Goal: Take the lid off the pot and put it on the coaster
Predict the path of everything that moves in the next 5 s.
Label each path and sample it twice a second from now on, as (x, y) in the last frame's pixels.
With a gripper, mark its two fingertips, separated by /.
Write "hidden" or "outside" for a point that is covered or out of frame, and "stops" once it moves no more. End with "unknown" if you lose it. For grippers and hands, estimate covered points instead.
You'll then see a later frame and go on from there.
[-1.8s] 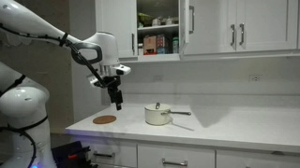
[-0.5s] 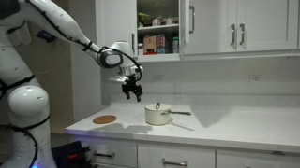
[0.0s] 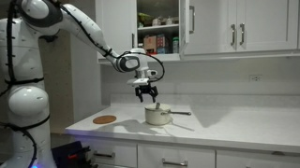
cream pot lid with metal handle: (157, 107) (157, 107) (157, 107) (157, 107) (157, 107) (157, 107) (157, 107) (157, 107) (157, 104) (155, 104) (149, 103)
gripper: (154, 102)/(143, 102) (162, 101)/(150, 102) (165, 101)/(153, 102) (164, 102)/(153, 103) (164, 105)/(153, 106) (161, 107)/(156, 107) (160, 107)/(157, 107) (160, 107)/(157, 107) (159, 105)/(156, 105) (157, 104)/(154, 105) (151, 103)/(148, 104)

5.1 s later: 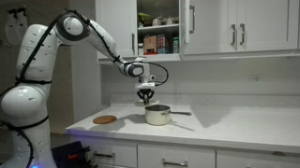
cream pot lid with metal handle: (147, 102) (137, 103) (129, 104) (120, 106) (113, 108) (107, 111) (102, 114) (101, 115) (101, 117) (102, 120) (102, 120)
gripper: (148, 103)/(145, 103) (139, 103)/(136, 103) (128, 107)/(125, 107) (120, 108)/(117, 108) (115, 108)/(112, 109) (109, 112)/(106, 112) (104, 114)/(101, 114) (102, 114)/(99, 114) (103, 115)/(100, 115) (106, 115)/(99, 115) (109, 112)/(98, 113)

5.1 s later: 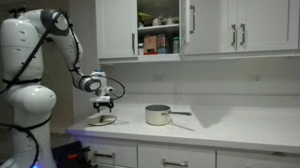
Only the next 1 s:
gripper: (111, 111)/(100, 112) (118, 109)/(108, 110) (124, 104)/(114, 106)

